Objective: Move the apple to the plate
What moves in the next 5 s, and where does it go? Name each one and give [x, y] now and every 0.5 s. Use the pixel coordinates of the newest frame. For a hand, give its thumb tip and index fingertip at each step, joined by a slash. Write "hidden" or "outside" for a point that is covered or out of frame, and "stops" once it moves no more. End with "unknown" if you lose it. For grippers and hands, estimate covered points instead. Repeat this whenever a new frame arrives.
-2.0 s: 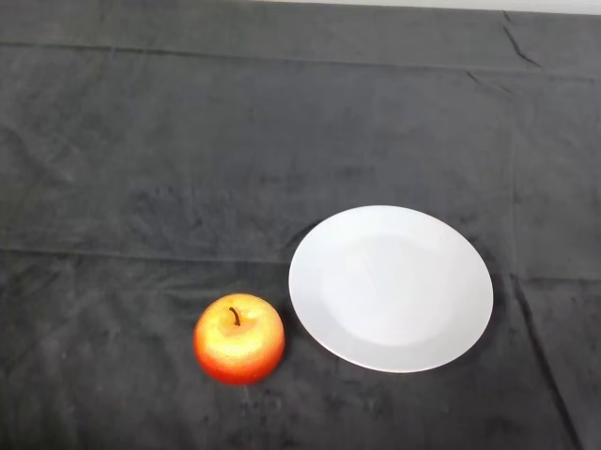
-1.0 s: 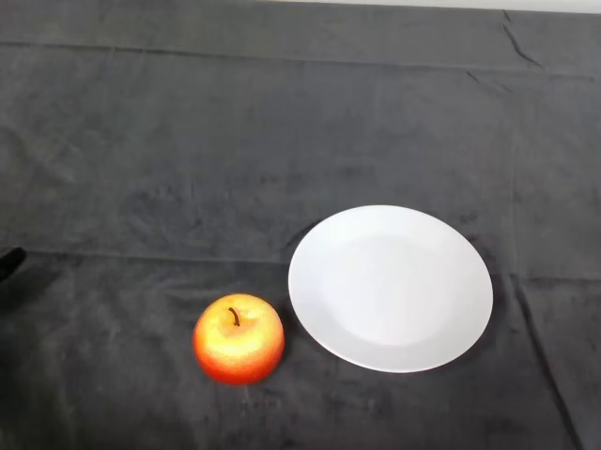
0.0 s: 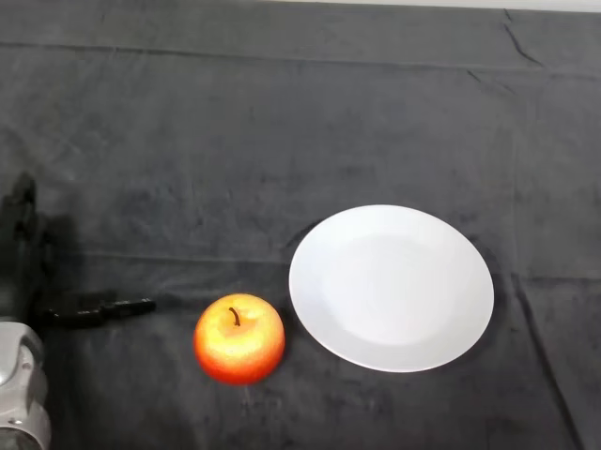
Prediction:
red and yellow apple: [239, 338] [239, 338] [242, 339] [249, 334] [249, 334] [253, 325] [252, 320] [250, 290] [311, 262] [365, 260] [412, 304]
black robot hand: [153, 305]/[26, 175] [195, 350]/[119, 173] [212, 377]/[169, 182] [229, 382]/[207, 186] [249, 394]/[258, 214] [254, 378]/[291, 280] [255, 371]/[290, 275] [261, 339]/[284, 244] [319, 315]/[344, 208] [367, 314]/[403, 207] [406, 358]/[457, 257]

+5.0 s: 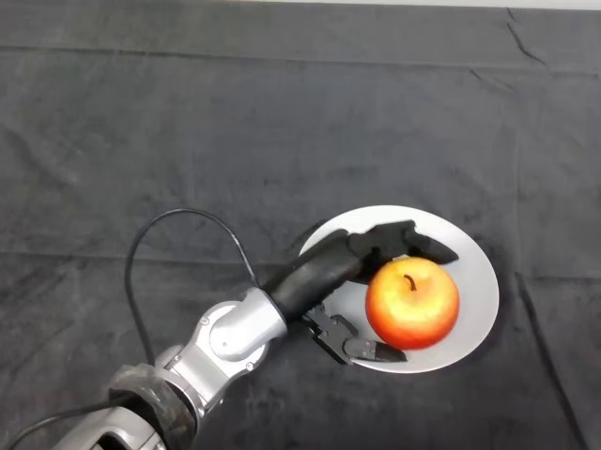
black robot hand: [406, 358]/[457, 257] [407, 360]/[450, 235] [397, 355]/[418, 188] [360, 342]/[372, 172] [295, 333]/[285, 141] [184, 290]/[89, 102] [99, 273]/[0, 117] outside outside outside outside

